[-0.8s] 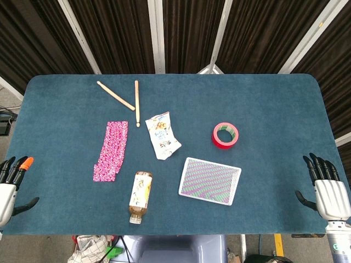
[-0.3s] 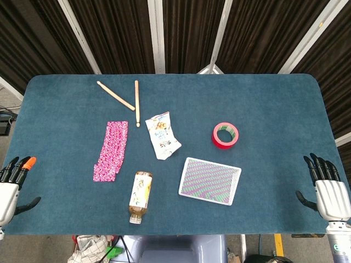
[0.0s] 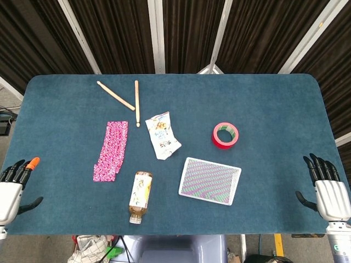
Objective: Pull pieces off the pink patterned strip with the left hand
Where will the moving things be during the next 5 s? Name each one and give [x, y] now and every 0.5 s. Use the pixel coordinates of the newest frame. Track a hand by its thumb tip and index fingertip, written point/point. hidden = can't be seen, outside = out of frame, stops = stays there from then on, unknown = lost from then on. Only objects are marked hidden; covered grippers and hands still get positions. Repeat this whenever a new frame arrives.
pink patterned card: [104, 174] [104, 174] [104, 174] [104, 174] [104, 174] [105, 174] [106, 177] [105, 183] [104, 192] stops
left robot hand: [42, 198]/[38, 159] [48, 187]/[52, 158] [66, 186]/[75, 164] [82, 185]/[92, 167] [91, 186]/[101, 169] [96, 188]/[106, 172] [98, 191]/[108, 175] [97, 197]/[108, 181] [94, 206]/[105, 191] [91, 203]/[103, 186] [93, 193]/[102, 174]
right robot hand: [297, 192]/[304, 157] [297, 192]/[305, 157] [298, 192]/[307, 157] [300, 191]/[308, 156] stops

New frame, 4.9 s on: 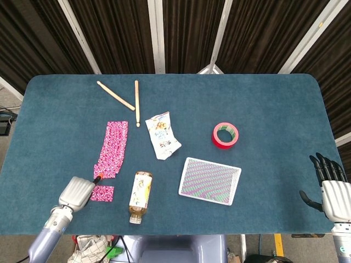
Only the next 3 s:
pink patterned card: [105, 171] [104, 171] [97, 172] [87, 173] [78, 176] stops
left robot hand: [92, 193]/[102, 175] [94, 189]/[104, 173] [88, 190]/[97, 173] [78, 191]/[87, 175] [71, 193]/[79, 176] [68, 191]/[74, 166] [48, 197]/[43, 159]

